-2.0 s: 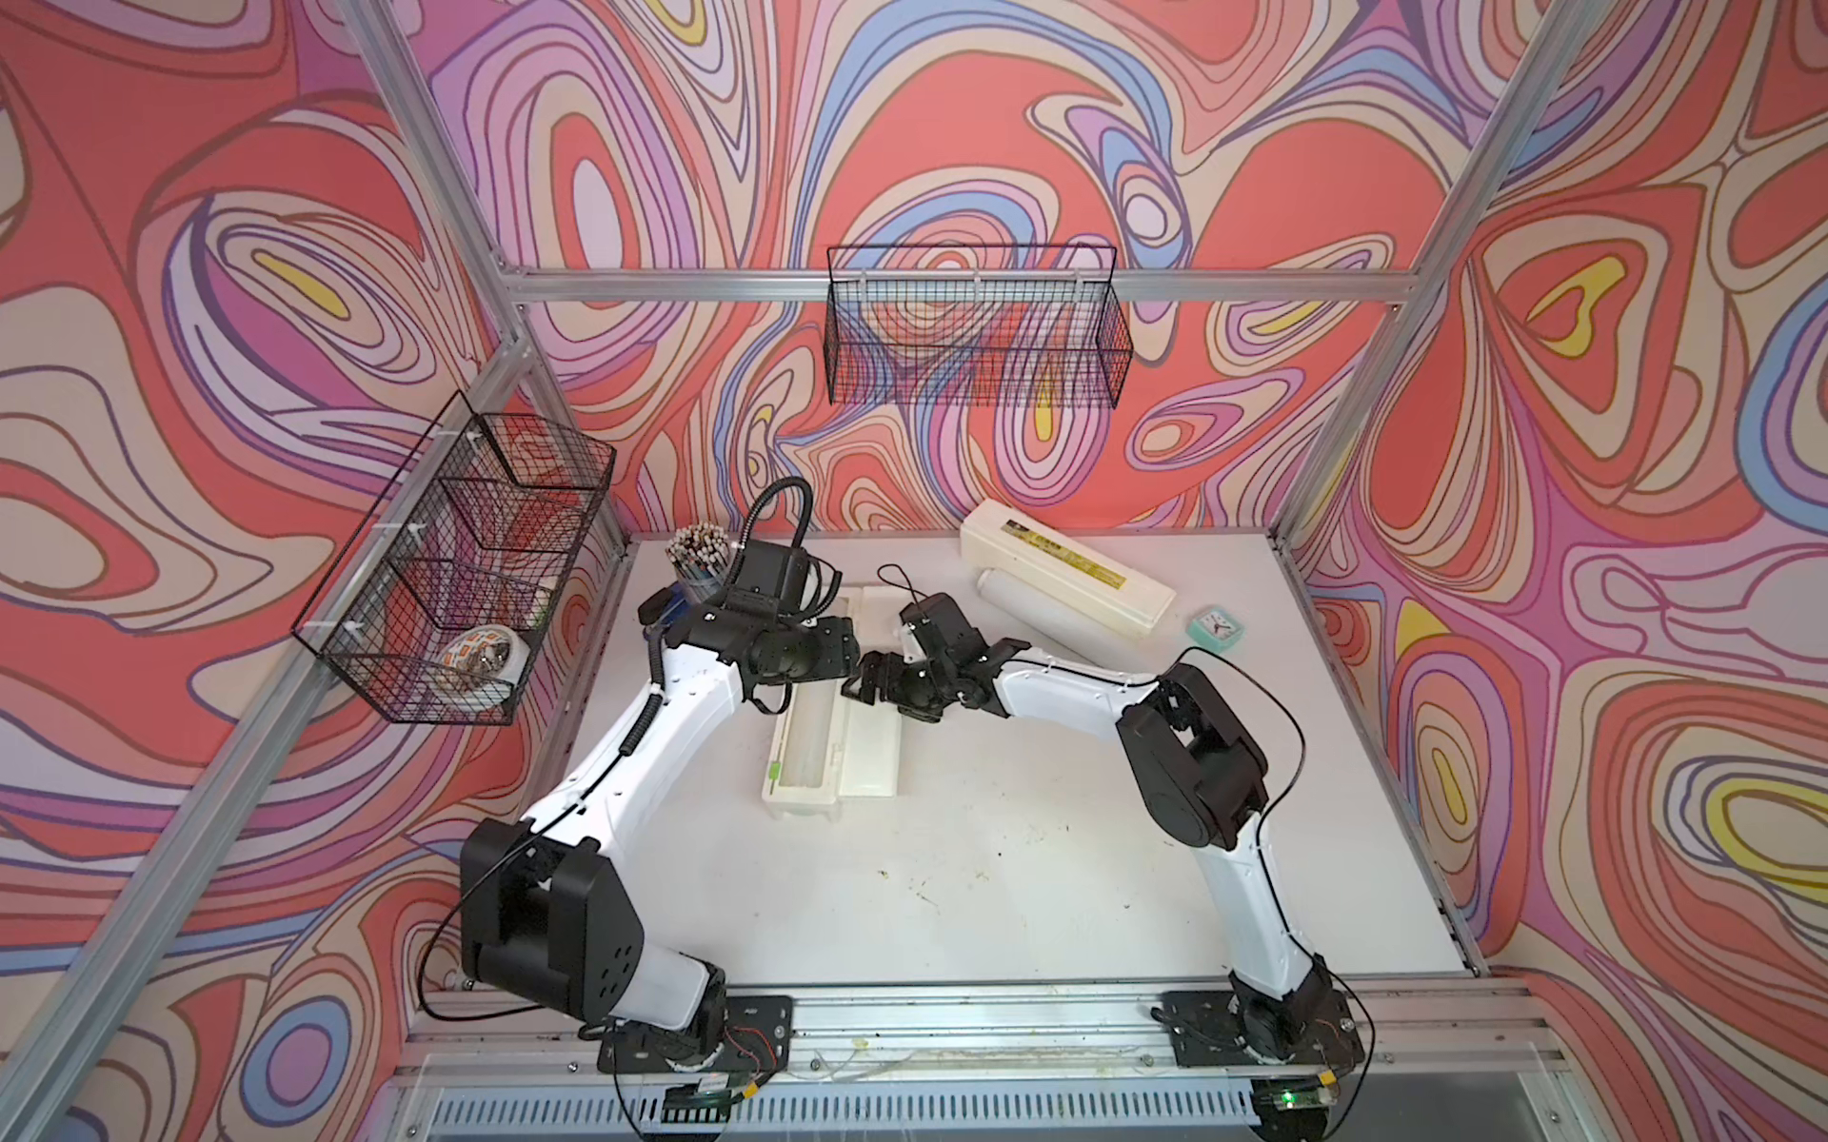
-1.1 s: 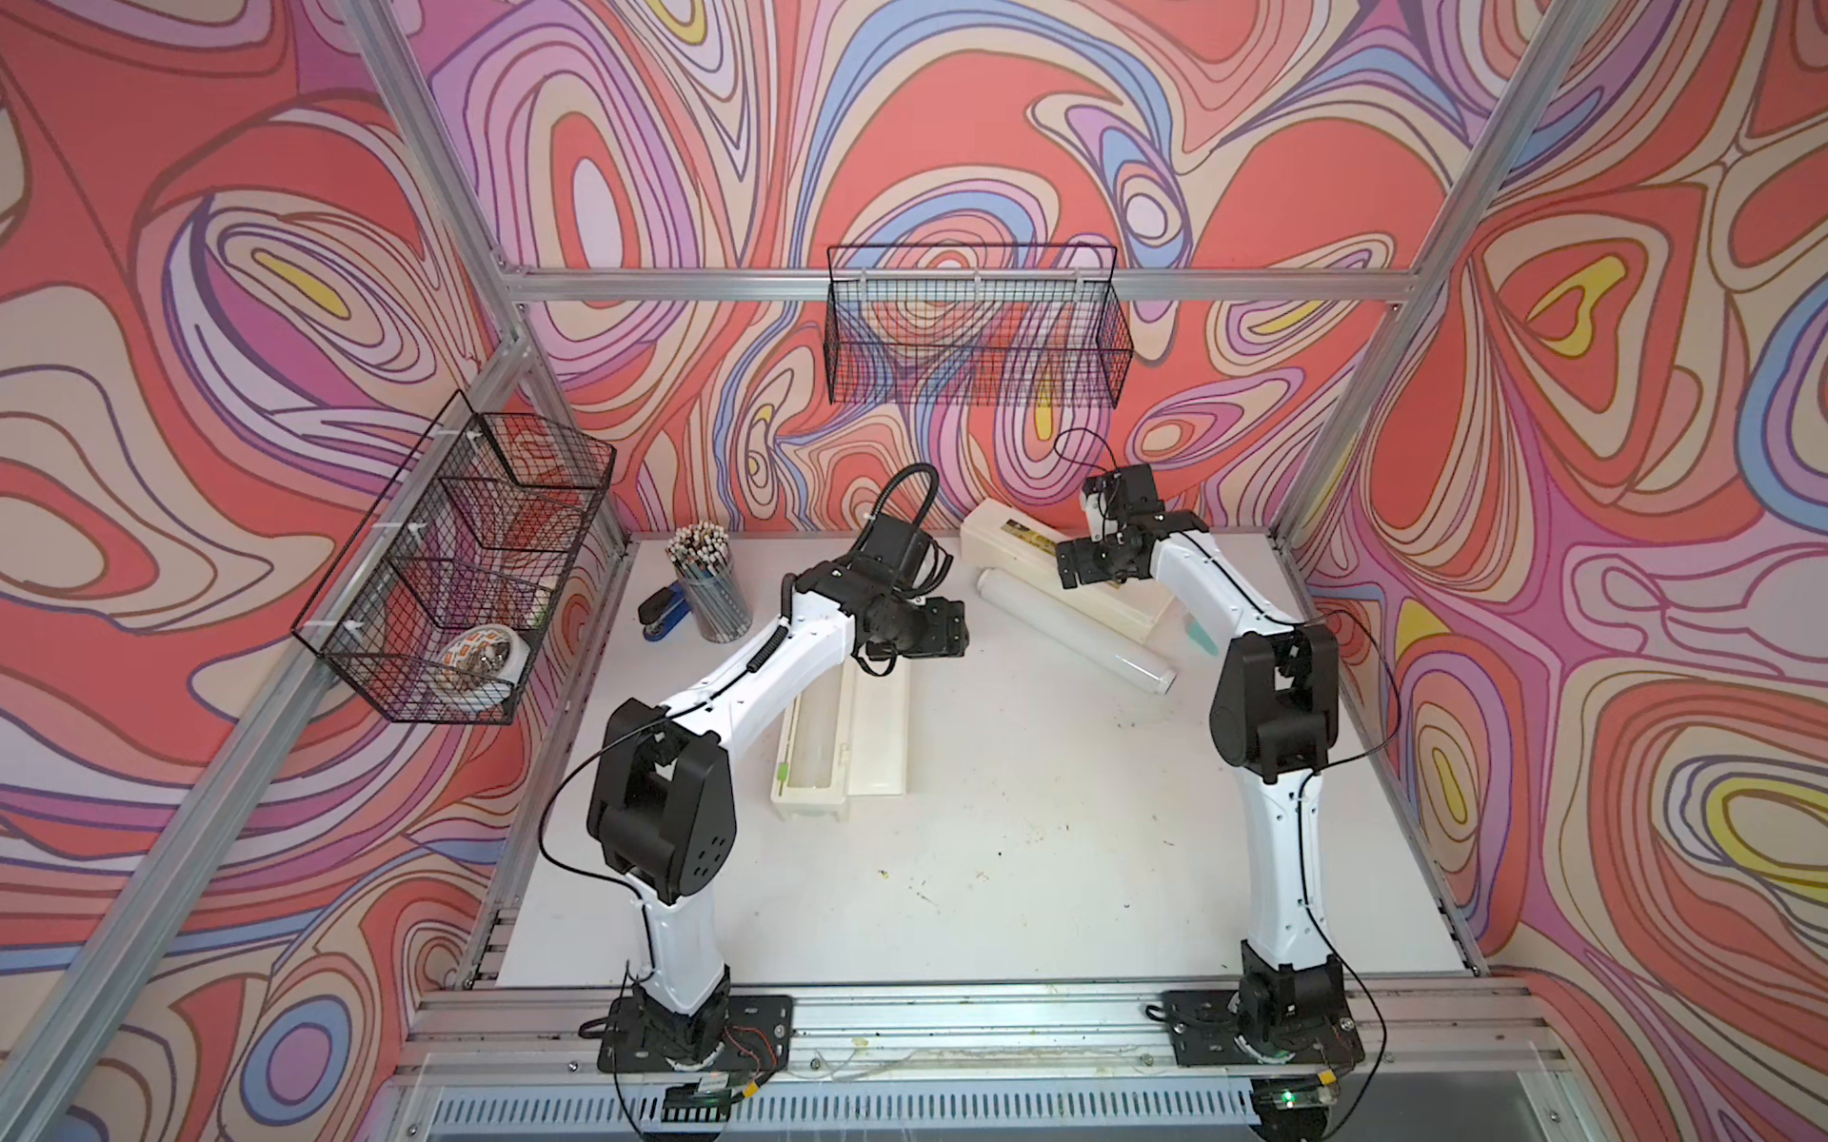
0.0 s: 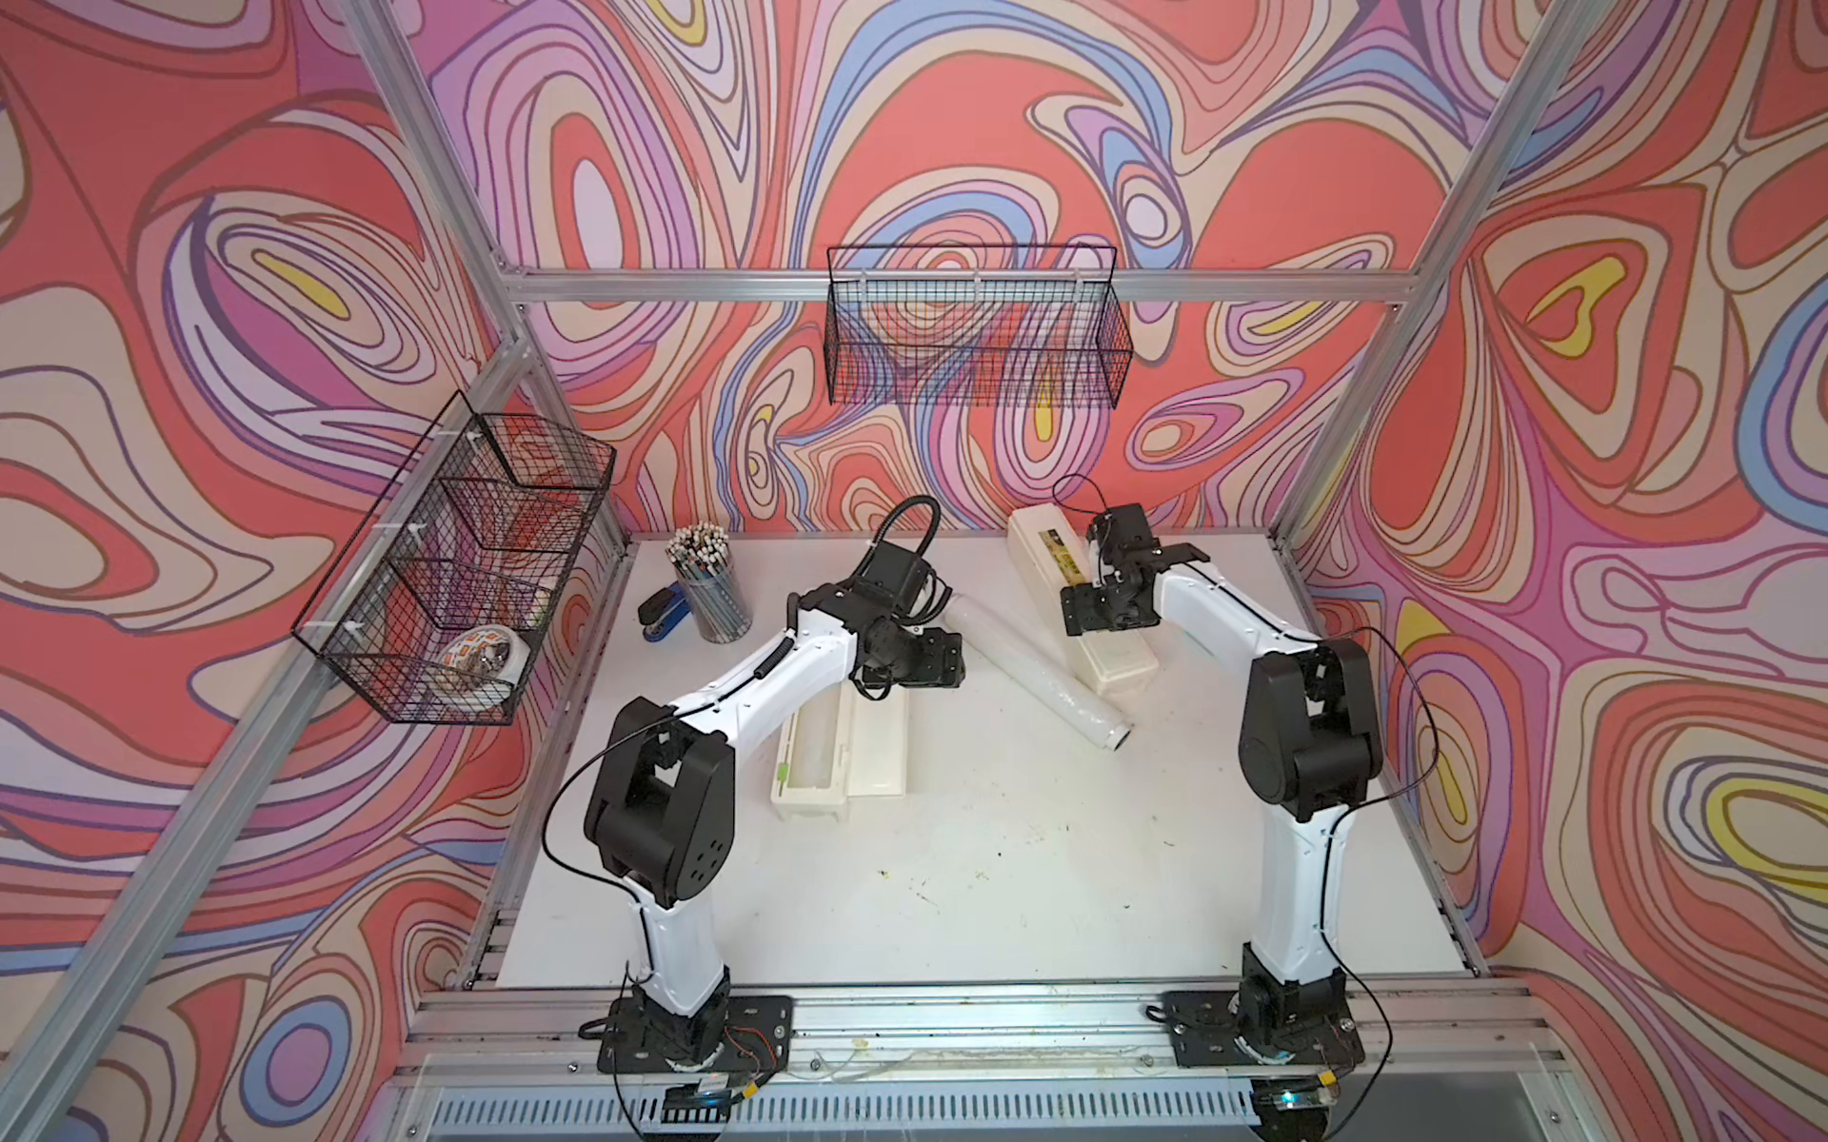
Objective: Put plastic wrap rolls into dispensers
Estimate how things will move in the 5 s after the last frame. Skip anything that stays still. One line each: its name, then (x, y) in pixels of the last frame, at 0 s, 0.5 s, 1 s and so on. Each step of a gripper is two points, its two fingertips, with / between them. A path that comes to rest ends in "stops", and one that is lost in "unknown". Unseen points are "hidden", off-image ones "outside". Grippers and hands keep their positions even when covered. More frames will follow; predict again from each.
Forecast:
white plastic wrap roll: (1037, 671) (961, 763) (948, 785) stops
cream dispenser lid with yellow label: (1083, 591) (1069, 654) (1075, 656) (1060, 651) (1060, 651) (1061, 650) (1072, 646) (1084, 633) (1091, 634) stops
cream dispenser base tray: (1080, 605) (1069, 666) (1075, 667) (1060, 662) (1060, 662) (1061, 662) (1068, 657) (1076, 647) (1076, 649) stops
robot's left gripper: (908, 674)/(963, 672) (903, 704)/(958, 703) (901, 698)/(957, 697) (898, 695)/(954, 695) (906, 682)/(963, 680) (899, 670)/(956, 667) (905, 643)/(967, 642) (915, 593)/(963, 602) (955, 585)/(986, 611) (981, 593)/(1003, 622) (999, 588)/(1012, 621)
robot's right gripper: (1067, 623)/(1119, 617) (1042, 692)/(1096, 695) (1042, 702)/(1111, 698) (1035, 639)/(1102, 638) (1028, 589)/(1089, 593) (1015, 598)/(1072, 603) (1017, 603)/(1068, 605) (1007, 588)/(1050, 571) (1007, 603)/(1032, 580) (1009, 623)/(1023, 594) (1015, 628)/(1021, 593)

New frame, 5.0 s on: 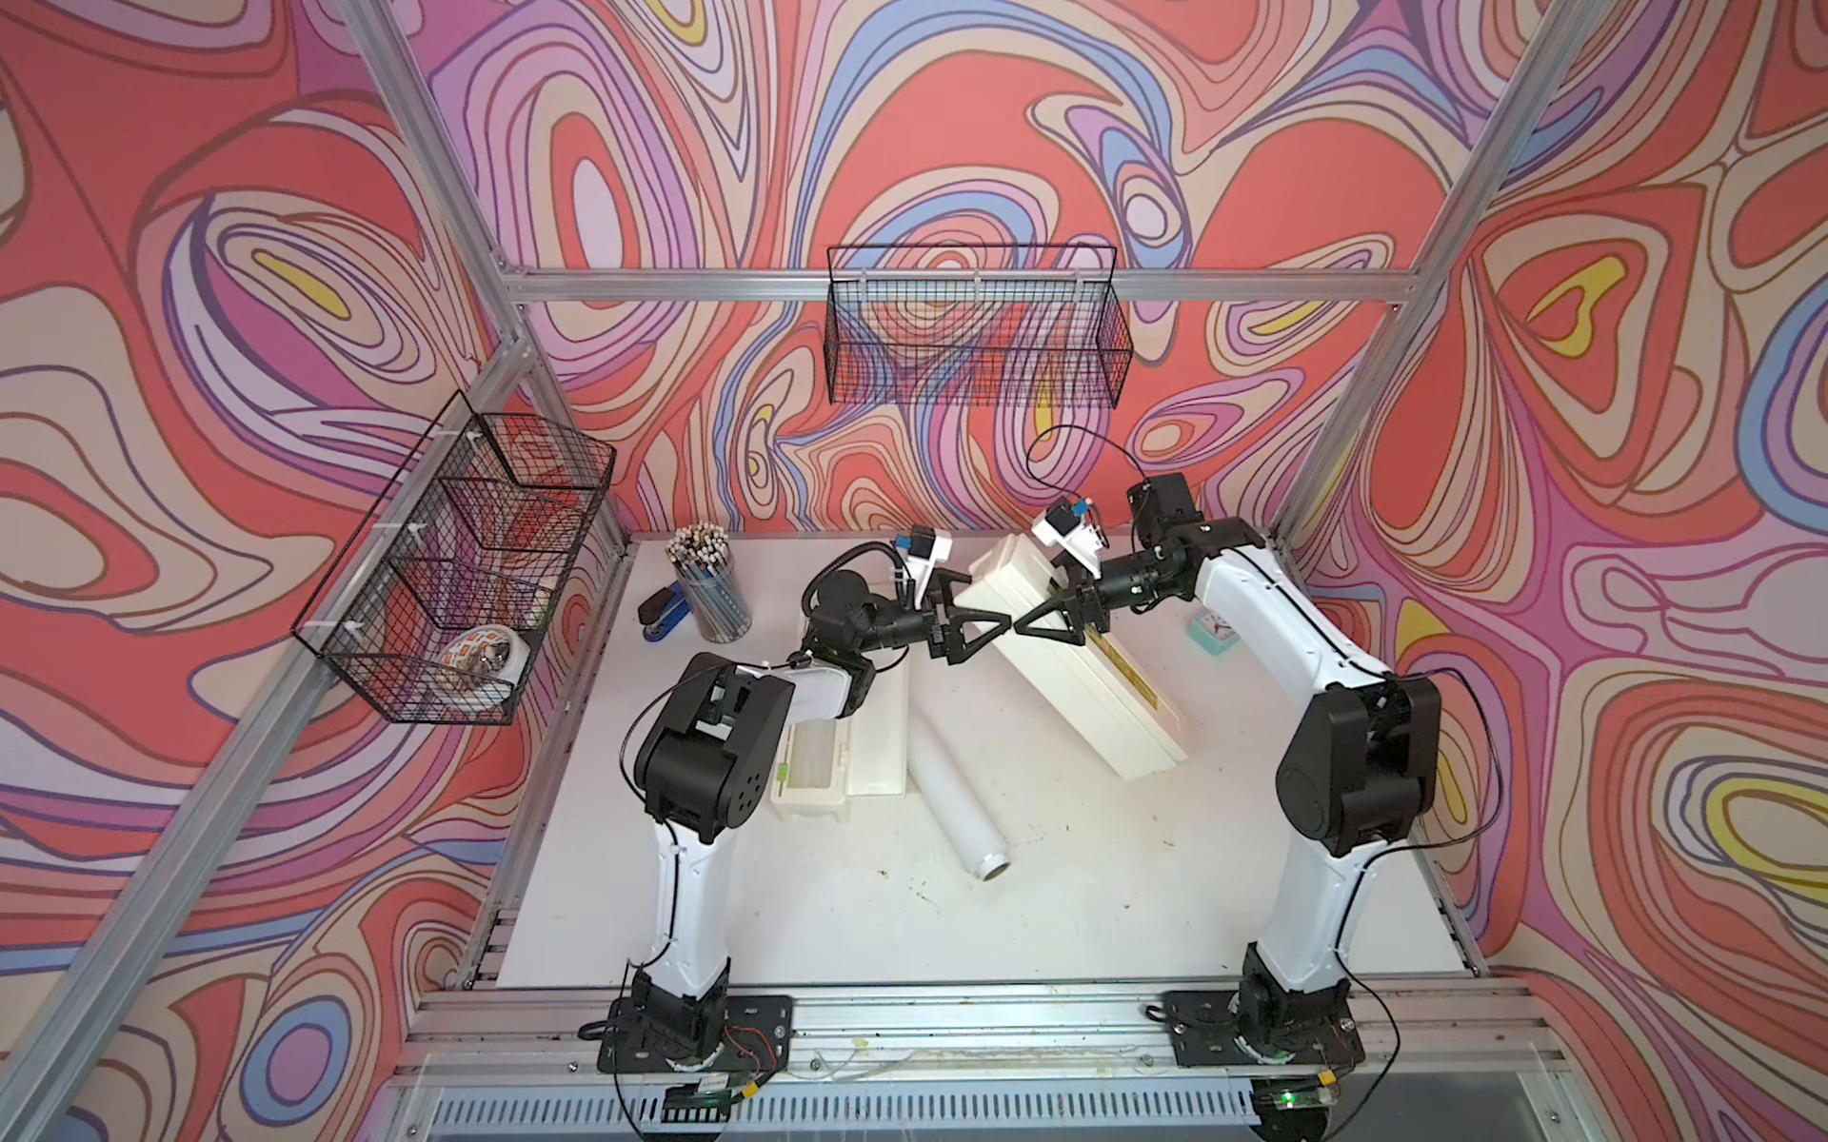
cream dispenser lid with yellow label: (1100, 642) (1100, 639) (1099, 650) (1093, 659) (1088, 665) (1088, 665) (1088, 665) (1101, 657) (1144, 662) (1175, 684) (1174, 698)
cream dispenser base tray: (1074, 662) (1068, 662) (1068, 673) (1068, 682) (1065, 691) (1063, 691) (1061, 689) (1053, 683) (1041, 651) (1035, 619) (1021, 626)
robot's left gripper: (1000, 588)/(1013, 621) (1001, 593)/(1010, 611) (1006, 589)/(1019, 621) (1027, 563)/(1029, 608) (1025, 575)/(1026, 617) (1022, 586)/(1021, 622) (1021, 582)/(1017, 618) (1002, 584)/(1005, 613) (991, 576)/(1003, 609) (974, 559)/(1008, 600) (997, 618)/(1051, 662)
robot's right gripper: (1015, 628)/(1021, 593) (1022, 612)/(1034, 575) (1017, 629)/(1029, 595) (1006, 651)/(1010, 616) (1004, 651)/(1008, 616) (1005, 653)/(1012, 613) (1016, 645)/(1026, 611) (1048, 619)/(1063, 588) (1076, 603)/(1110, 578) (1119, 624)/(1171, 620) (1143, 634)/(1199, 641)

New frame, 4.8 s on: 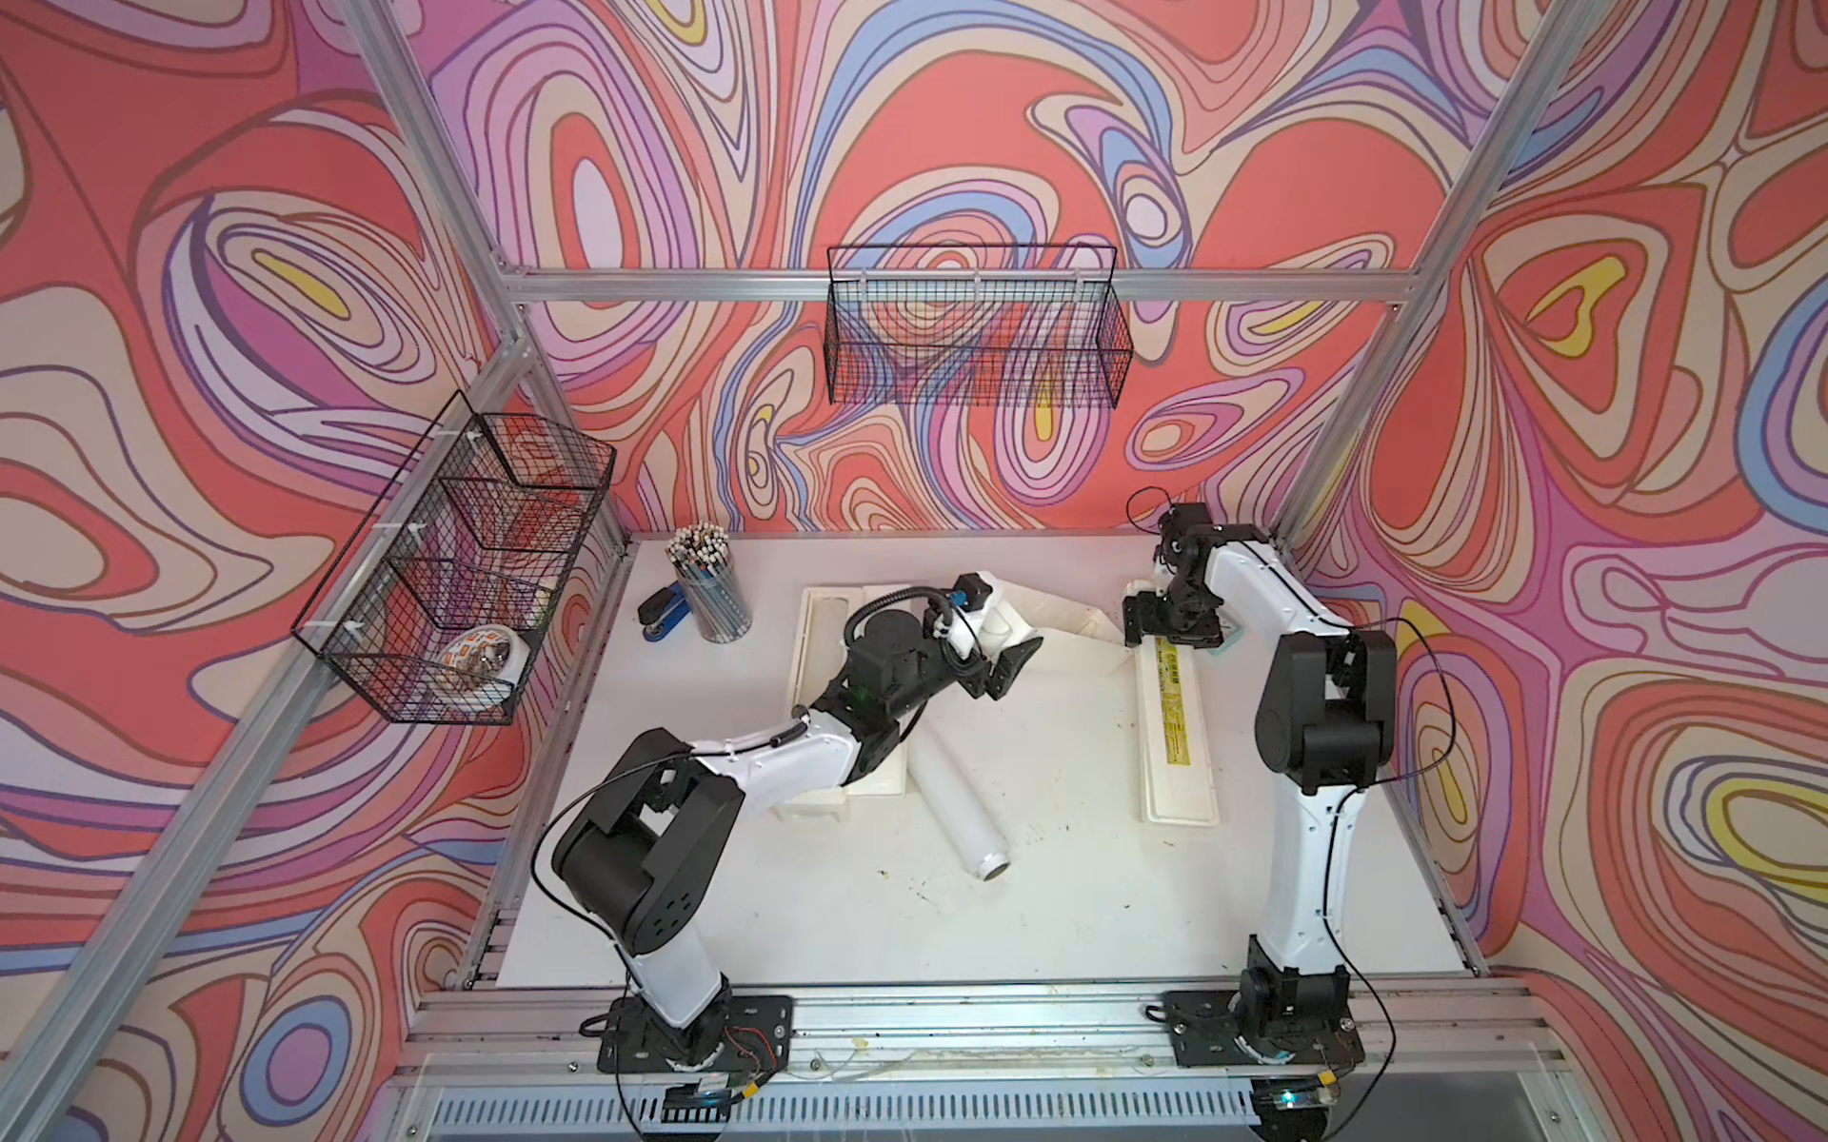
white plastic wrap roll: (948, 785) (948, 785) (948, 785) (948, 787) (948, 788) (946, 788) (945, 781) (950, 766) (971, 729) (1024, 697) (1066, 671)
cream dispenser base tray: (1037, 614) (997, 645) (1049, 672) (1060, 690) (1058, 694) stops
robot's left gripper: (989, 593)/(1037, 638) (973, 632)/(1031, 669) (1022, 694)/(1084, 723) (995, 772)/(1056, 797) (956, 788)/(1027, 814) (910, 815)/(976, 822) (912, 829)/(967, 833) (907, 839)/(948, 846) (901, 798)/(944, 812) (1010, 733)/(1048, 758) (1021, 709)/(1060, 726)
robot's right gripper: (1130, 643)/(1186, 647) (1151, 642)/(1207, 653) (1128, 655)/(1189, 670) (1126, 645)/(1185, 662) (1129, 630)/(1189, 647) (1125, 650)/(1184, 667) (1147, 661)/(1211, 675) (1138, 657)/(1202, 665) (1128, 654)/(1191, 662) stops

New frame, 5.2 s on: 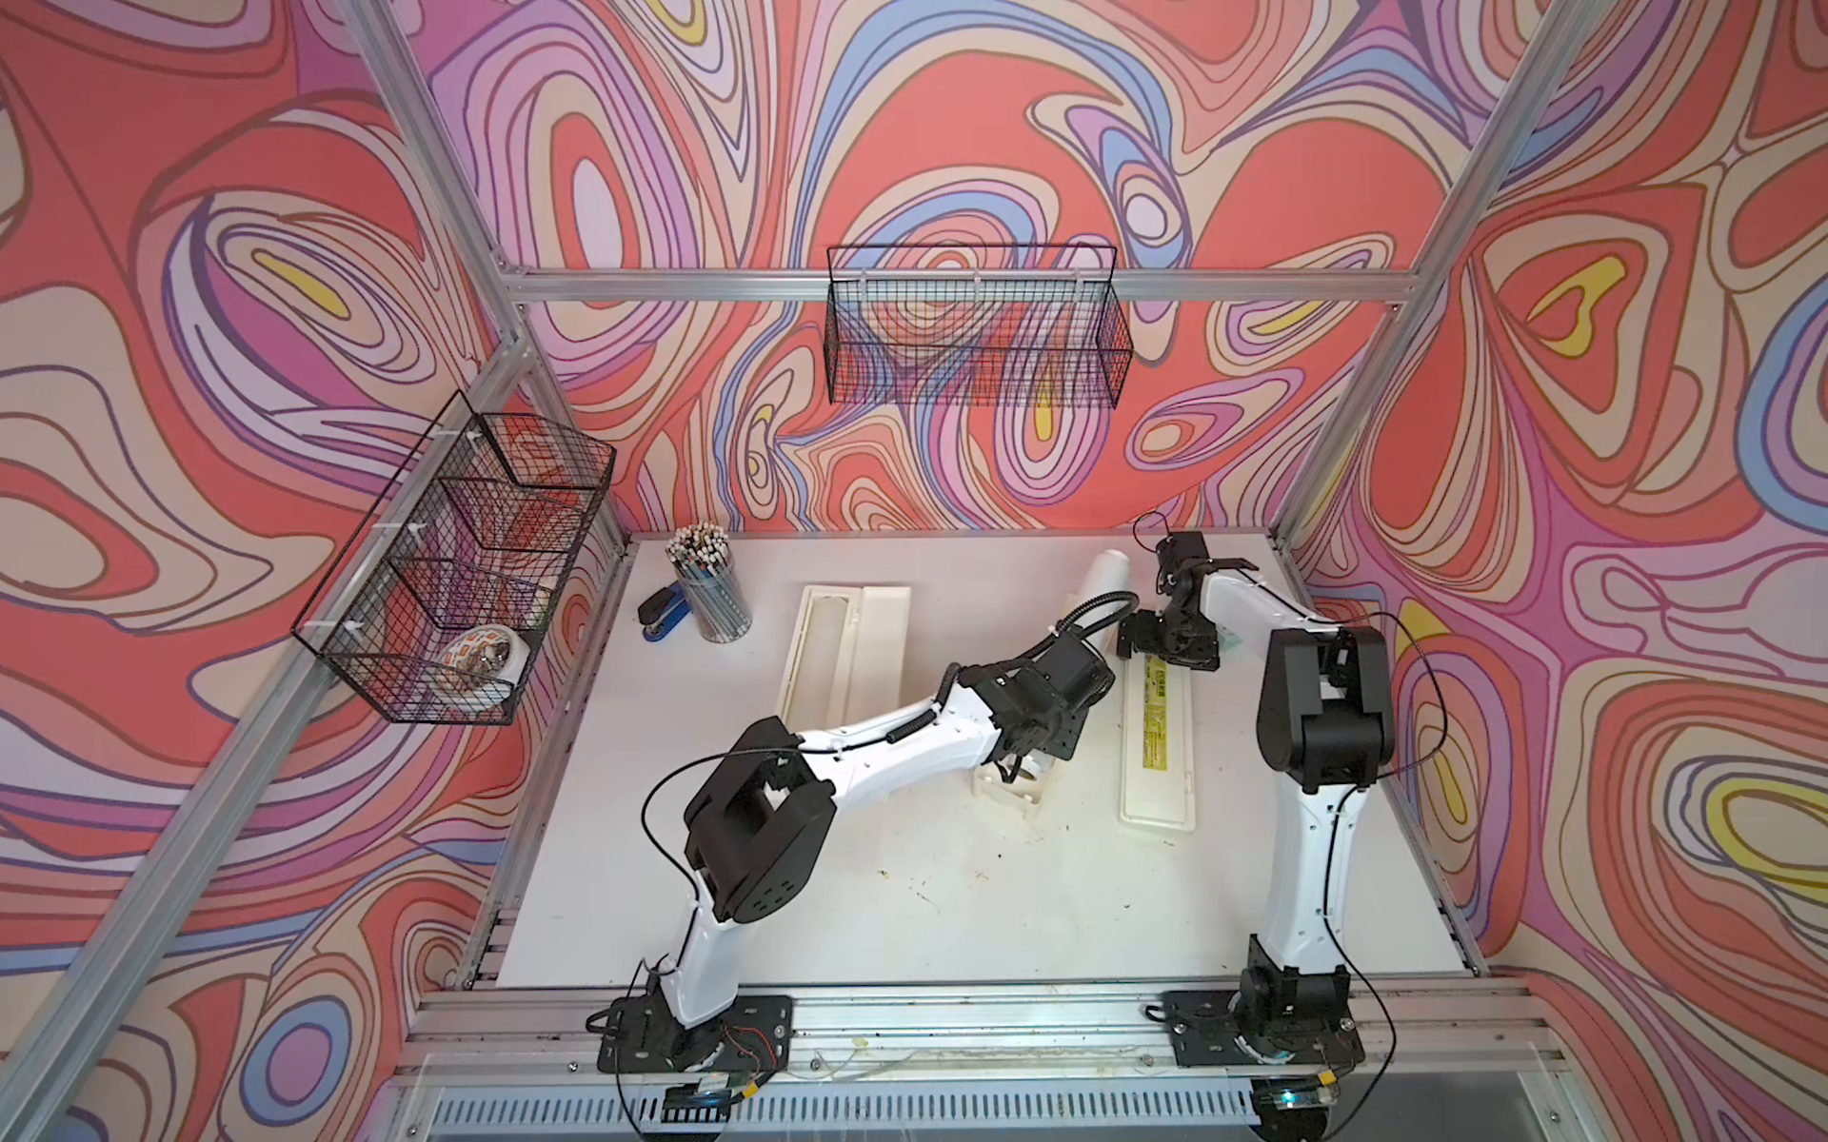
white plastic wrap roll: (1074, 662) (1061, 675) (1055, 689) (1045, 707) (1043, 711) (1043, 711) (1051, 715) (1056, 717) (1067, 719) stops
cream dispenser base tray: (1048, 699) (1048, 699) (1047, 701) (1043, 709) (1043, 712) (1043, 714) (1051, 718) (1056, 719) (1067, 722) stops
robot's left gripper: (1031, 706)/(1070, 721) (1025, 721)/(1064, 734) (1017, 733)/(1055, 748) (1009, 747)/(1046, 763) (1009, 718)/(1063, 740) (953, 701)/(996, 710) (945, 782)/(976, 786) (963, 789)/(1003, 795) (987, 780)/(1026, 789) (1009, 747)/(1056, 769) (993, 700)/(1038, 714)

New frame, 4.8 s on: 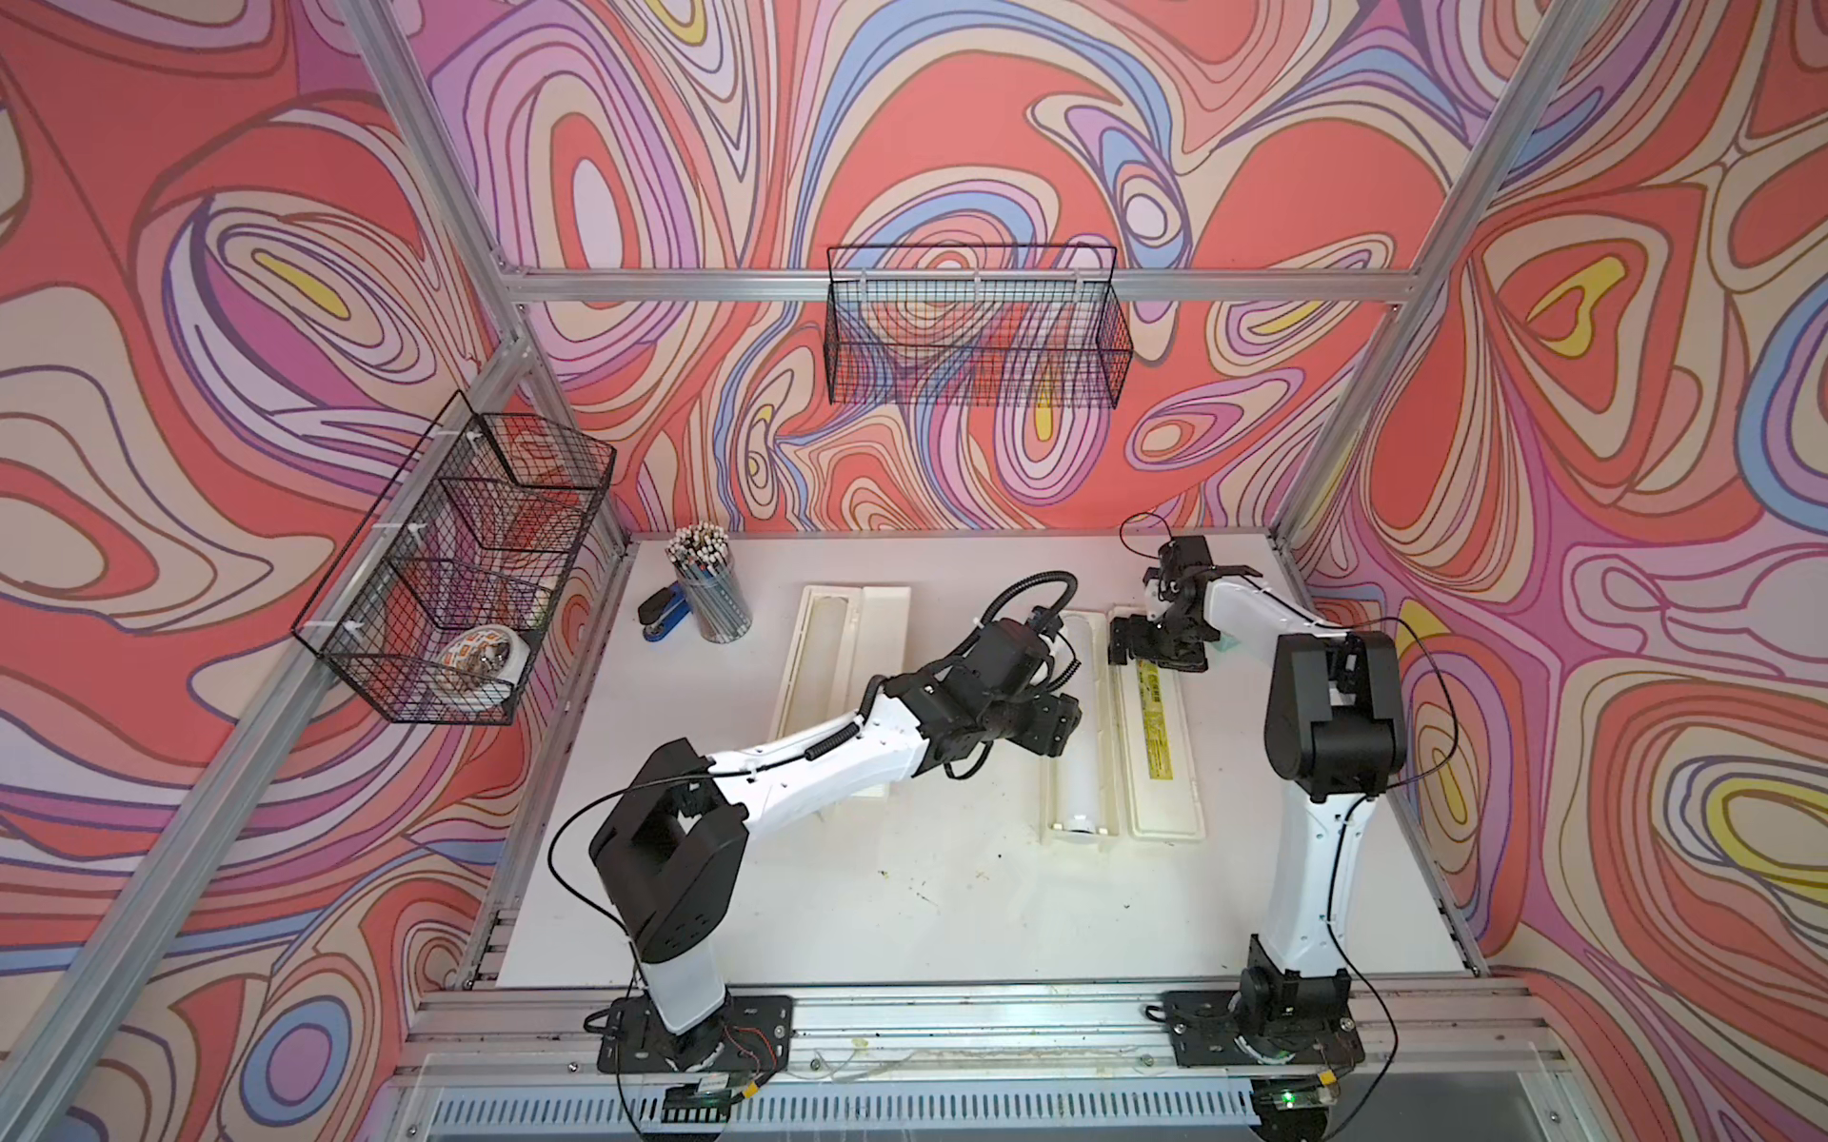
cream dispenser lid with yellow label: (1154, 717) (1168, 714) (1141, 711) (1114, 708) (1108, 708) (1099, 702) (1093, 697) stops
robot's left gripper: (1030, 695)/(1077, 716) (989, 729)/(1029, 740) (1013, 786)/(1048, 796) (1028, 791)/(1064, 804) (1005, 756)/(1051, 774) (1012, 756)/(1062, 780) (1014, 750)/(1065, 778) (1017, 750)/(1074, 785) (1037, 762)/(1091, 798) (1059, 761)/(1109, 789) (1063, 763)/(1110, 783)
robot's right gripper: (1109, 660)/(1165, 666) (1121, 651)/(1176, 660) (1093, 626)/(1147, 644) (1073, 642)/(1130, 654) (1061, 641)/(1117, 649) (1047, 634)/(1104, 640) (1048, 623)/(1106, 629) stops

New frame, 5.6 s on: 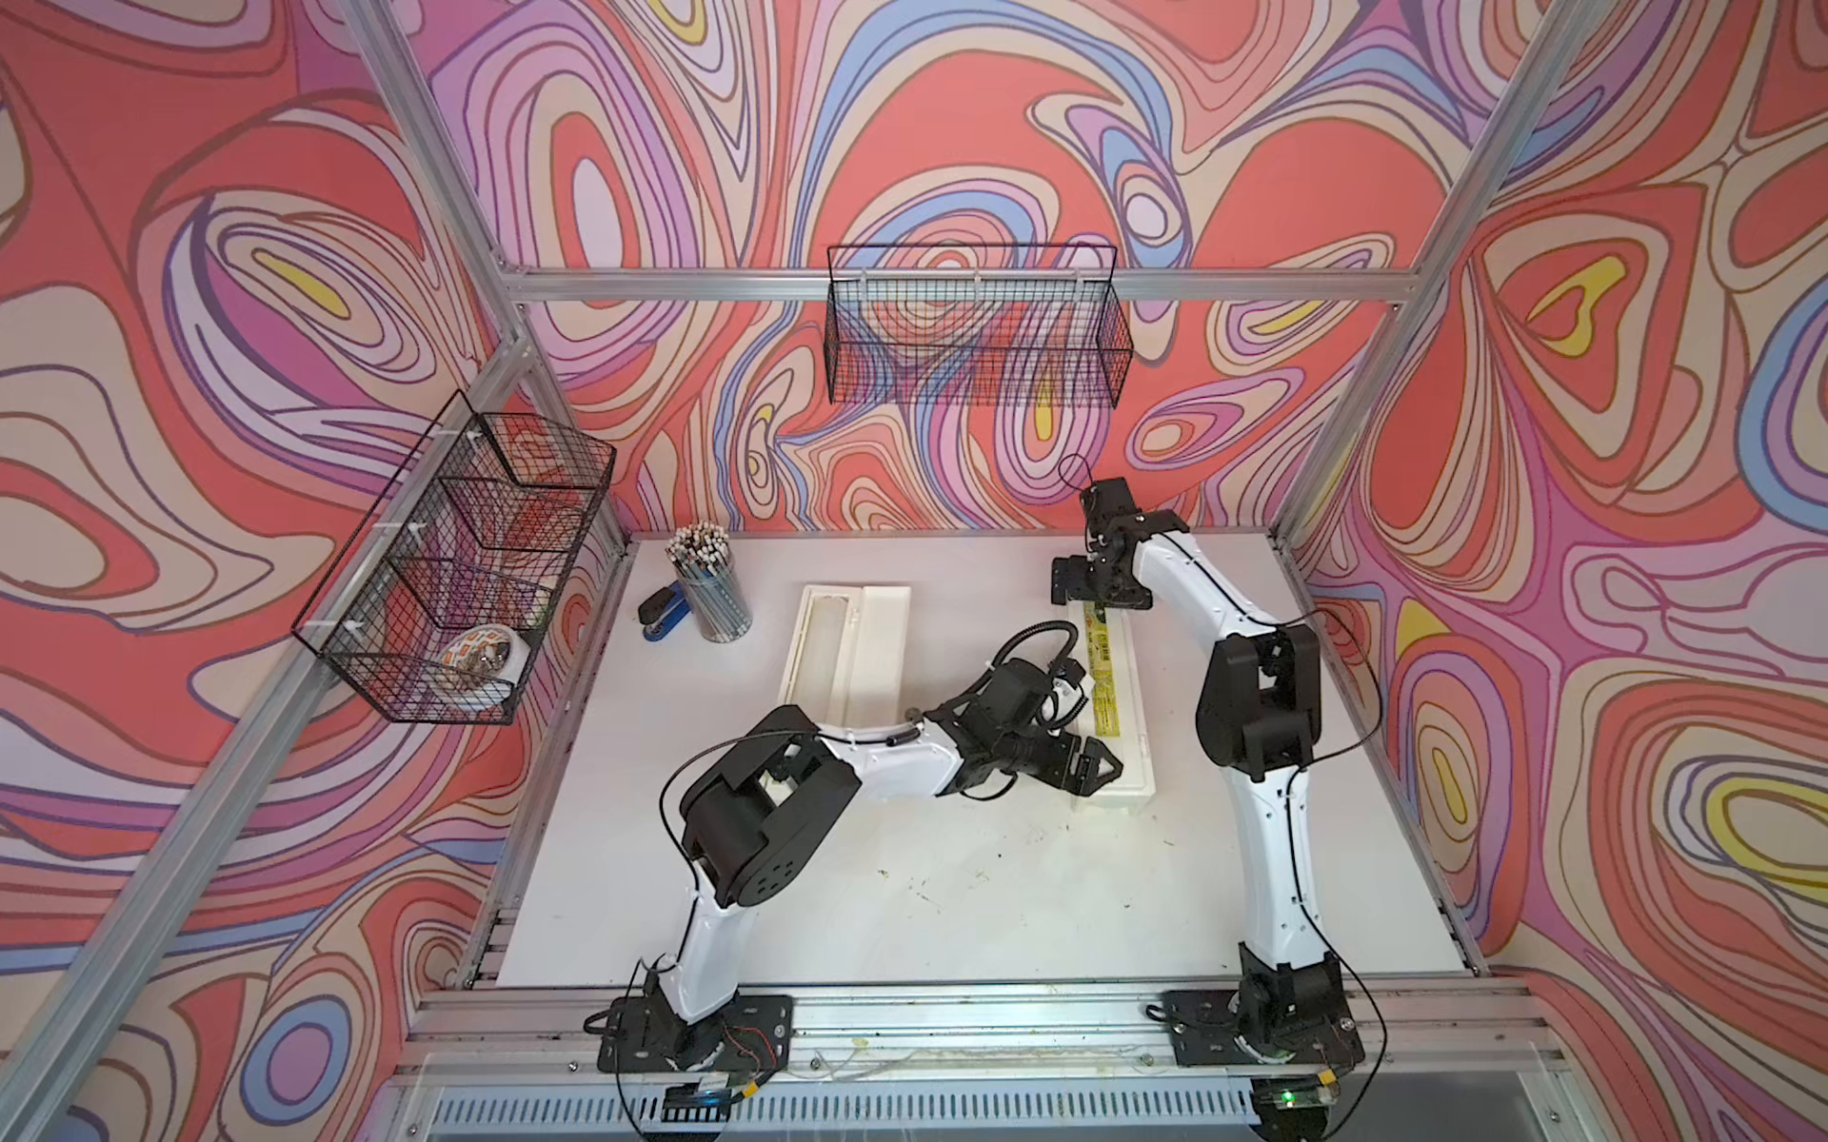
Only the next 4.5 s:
robot's left gripper: (1071, 759)/(1116, 778) (1073, 756)/(1118, 773) (1074, 757)/(1118, 774) (1073, 755)/(1119, 772) (1062, 752)/(1109, 767) (1050, 746)/(1098, 759) (1046, 746)/(1095, 759) (1041, 746)/(1090, 758) (1015, 716)/(1070, 730) (1023, 630)/(1073, 640)
robot's right gripper: (1060, 595)/(1120, 600) (1057, 585)/(1115, 594) (1066, 545)/(1122, 558) (1112, 541)/(1166, 556) (1111, 700)/(1153, 718) (1105, 741)/(1120, 754) (1093, 743)/(1126, 773) (1097, 734)/(1131, 762) (1097, 635)/(1143, 660) (1078, 601)/(1114, 624)

